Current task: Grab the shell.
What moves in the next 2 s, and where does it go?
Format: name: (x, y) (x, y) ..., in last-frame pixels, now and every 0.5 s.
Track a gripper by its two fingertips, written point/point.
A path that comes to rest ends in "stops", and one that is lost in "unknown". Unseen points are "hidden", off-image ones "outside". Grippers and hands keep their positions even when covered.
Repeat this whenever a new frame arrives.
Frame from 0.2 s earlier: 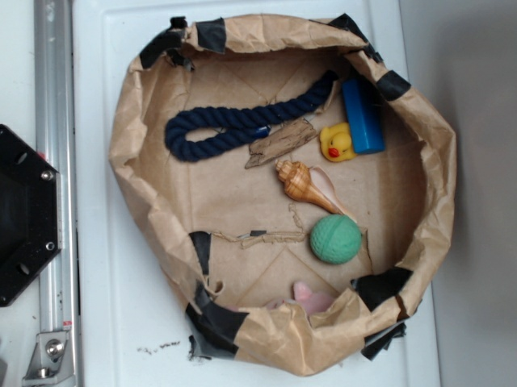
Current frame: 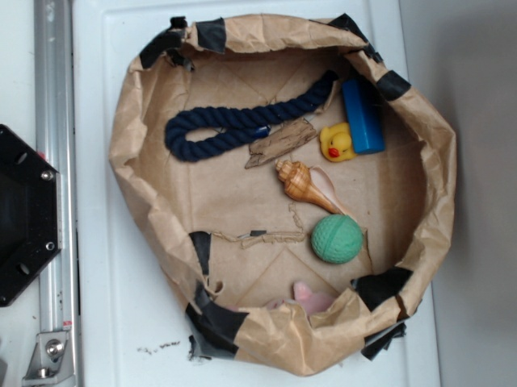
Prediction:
black robot gripper: outside outside (221, 154)/(266, 167) (280, 171)/(331, 189) (283, 171)/(325, 179)

